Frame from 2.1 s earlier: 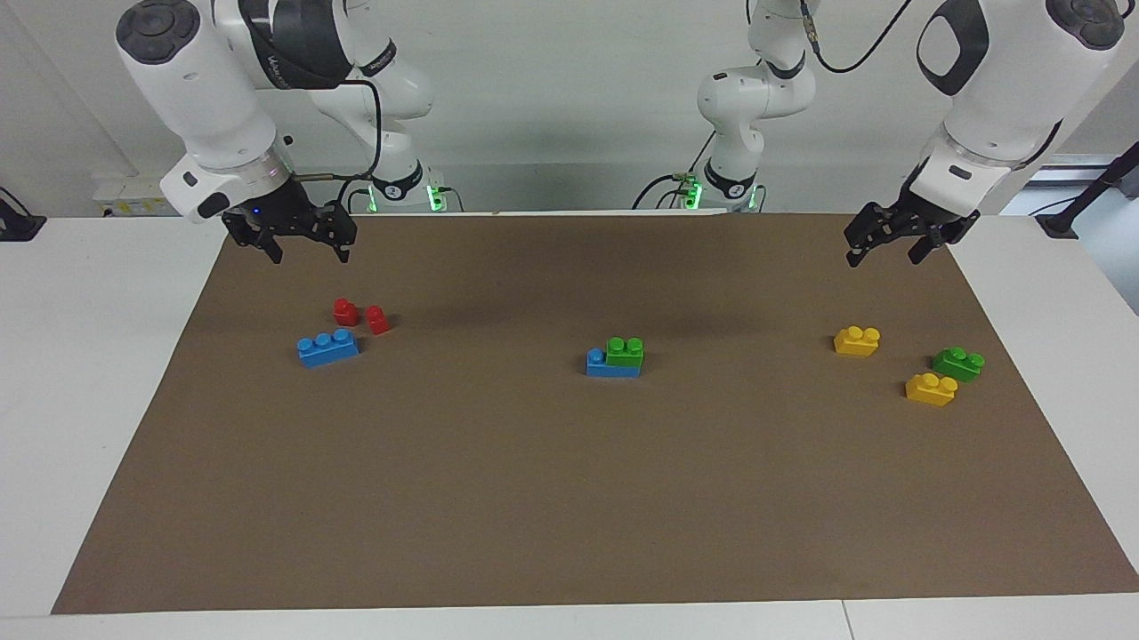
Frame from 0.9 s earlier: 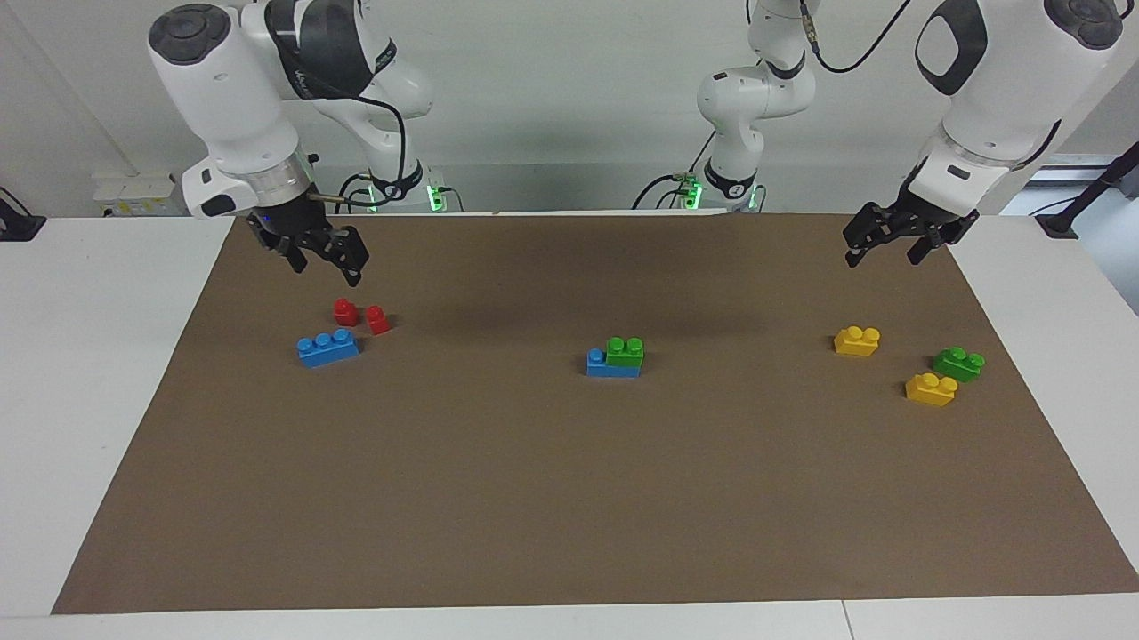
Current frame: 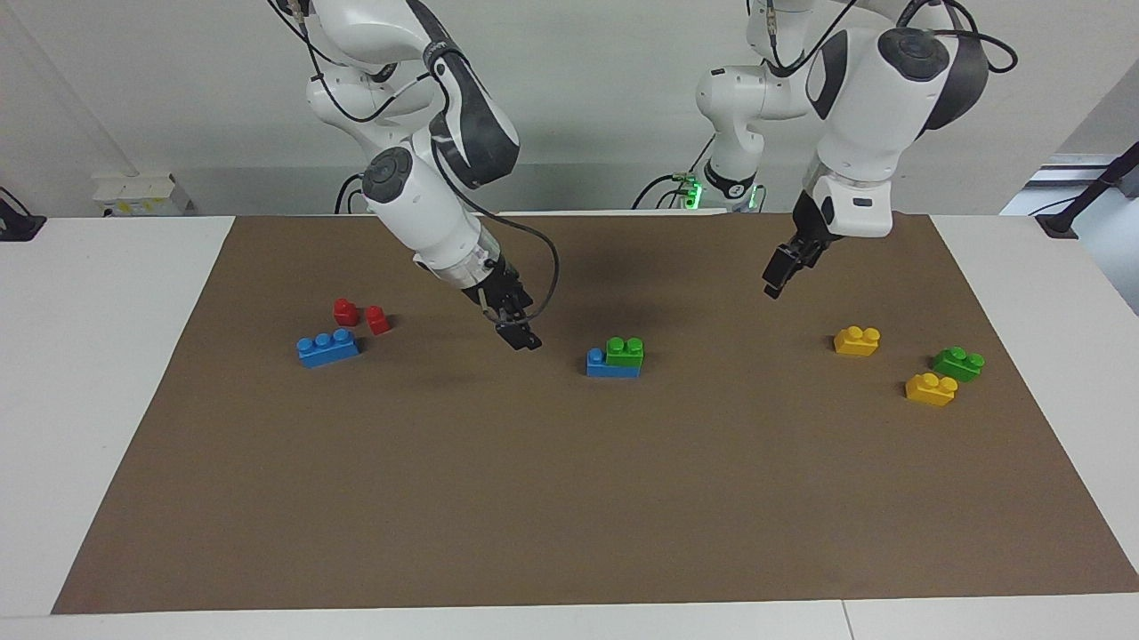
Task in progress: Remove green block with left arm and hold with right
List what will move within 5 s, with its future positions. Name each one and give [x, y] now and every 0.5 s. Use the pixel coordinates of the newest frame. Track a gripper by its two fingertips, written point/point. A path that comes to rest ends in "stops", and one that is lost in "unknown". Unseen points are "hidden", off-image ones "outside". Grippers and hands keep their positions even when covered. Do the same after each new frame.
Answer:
green block: [625, 352] [625, 352] [625, 352] [625, 352] [625, 352] [625, 344] [623, 343] [623, 345] [623, 347] [639, 337] [672, 326]
robot's left gripper: [777, 294]/[810, 265] [728, 291]/[737, 253] [669, 314]/[665, 275] [655, 341]/[646, 302] [657, 352]/[644, 313] [653, 361]/[640, 322] [640, 367]/[629, 328] [641, 367]/[633, 333] [637, 359]/[633, 345] [655, 349]/[651, 335] [716, 340]/[712, 325]
robot's right gripper: [528, 307]/[536, 345] [554, 317]/[560, 355] [576, 328]/[581, 365] [585, 340]/[588, 376] [595, 344]/[598, 377] [598, 356]/[599, 370] [598, 356]/[599, 370] [596, 357]/[598, 371] [595, 360]/[596, 374] [596, 361]/[597, 375] [568, 375]/[569, 391]

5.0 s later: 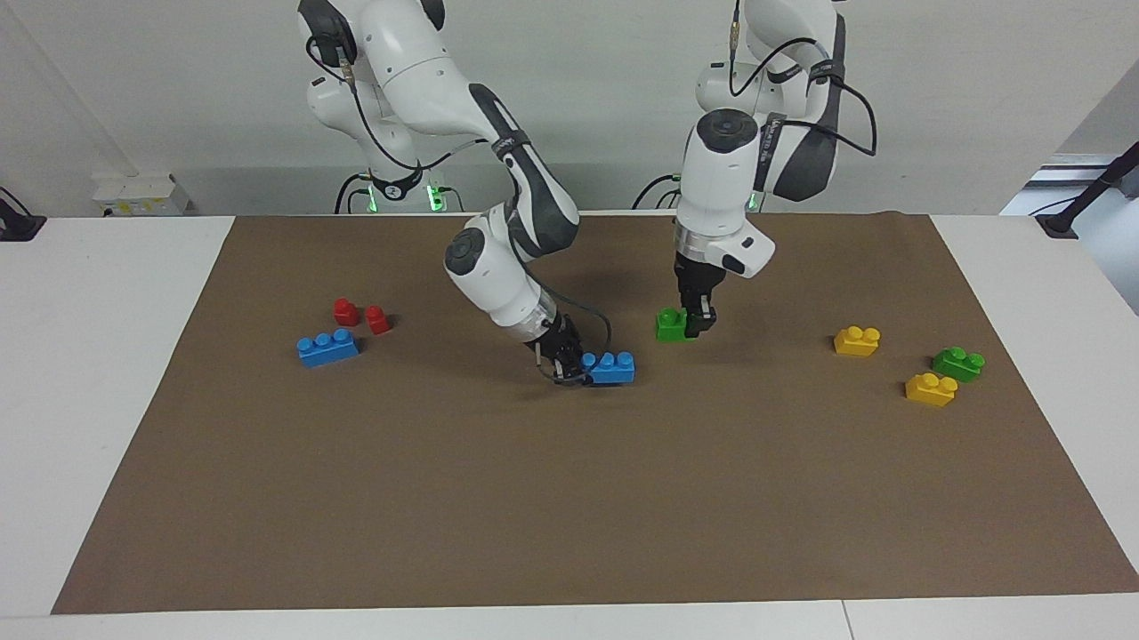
green block: [675, 325] [768, 338] [819, 357] [843, 381] [855, 403] stops
long blue block: [607, 368] [423, 390] [363, 392] stops
robot's left gripper: [722, 341]/[718, 326] [793, 351]/[789, 336] [839, 370]/[836, 354] [857, 398]/[856, 383] [873, 420]/[873, 406] [871, 431]/[874, 399] [879, 403]/[900, 370] [869, 328]/[915, 309] [850, 270]/[904, 259] [846, 259]/[903, 251] [837, 256]/[892, 252]
robot's right gripper: [559, 378]/[559, 394] [376, 395]/[375, 412] [346, 393]/[345, 409] [355, 393]/[354, 409] [354, 384]/[352, 416] [333, 347]/[342, 388] [304, 269]/[354, 283] [285, 261]/[346, 260] [275, 260]/[337, 260] stops

